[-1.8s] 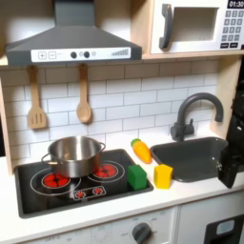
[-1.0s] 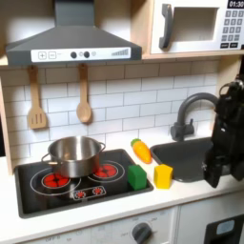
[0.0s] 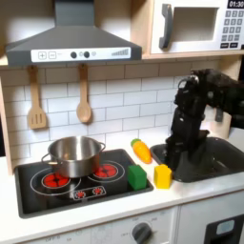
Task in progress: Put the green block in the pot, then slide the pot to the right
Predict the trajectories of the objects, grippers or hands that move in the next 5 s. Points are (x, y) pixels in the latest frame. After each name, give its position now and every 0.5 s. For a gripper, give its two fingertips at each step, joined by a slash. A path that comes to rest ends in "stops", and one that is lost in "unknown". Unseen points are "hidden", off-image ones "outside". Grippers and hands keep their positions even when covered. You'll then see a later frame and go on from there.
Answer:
green block: (137, 177) (137, 177) (137, 177) (137, 177) (137, 177) (137, 177) (137, 177) (138, 178) (140, 178) (143, 178) (141, 178)
gripper: (171, 168)/(189, 162) (157, 162)/(175, 156) (143, 159)/(160, 154) (134, 162)/(150, 157) (130, 168)/(147, 163) (128, 174)/(144, 169) (127, 179)/(143, 174) (126, 183)/(142, 178) (126, 184)/(141, 179) (132, 185)/(141, 182) (129, 186)/(138, 183)

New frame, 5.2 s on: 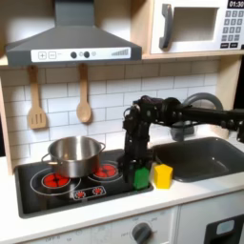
green block: (140, 177) (130, 166) (118, 154) (108, 144) (98, 138) (87, 135) (82, 141) (75, 152) (74, 156) (75, 158) (75, 159)
steel pot: (74, 157) (74, 157) (74, 157) (74, 157) (74, 157) (74, 157) (74, 157) (74, 157) (75, 157) (76, 157) (81, 156)
gripper: (129, 182)/(138, 179) (118, 170)/(127, 166) (106, 155)/(115, 152) (95, 147)/(104, 143) (85, 140)/(93, 137) (74, 137)/(82, 134) (74, 138)/(82, 135) (69, 141)/(84, 135) (72, 144)/(88, 139) (74, 149)/(90, 143) (79, 158)/(94, 152)

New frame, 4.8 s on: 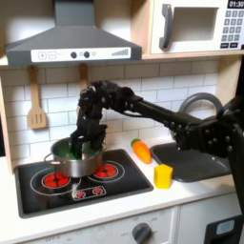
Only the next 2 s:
steel pot: (77, 157) (88, 156) (98, 155) (105, 154) (113, 153)
gripper: (76, 154)/(91, 149) (86, 158)/(102, 152) (96, 156)/(111, 151) (103, 156)/(119, 151) (110, 155)/(125, 150)

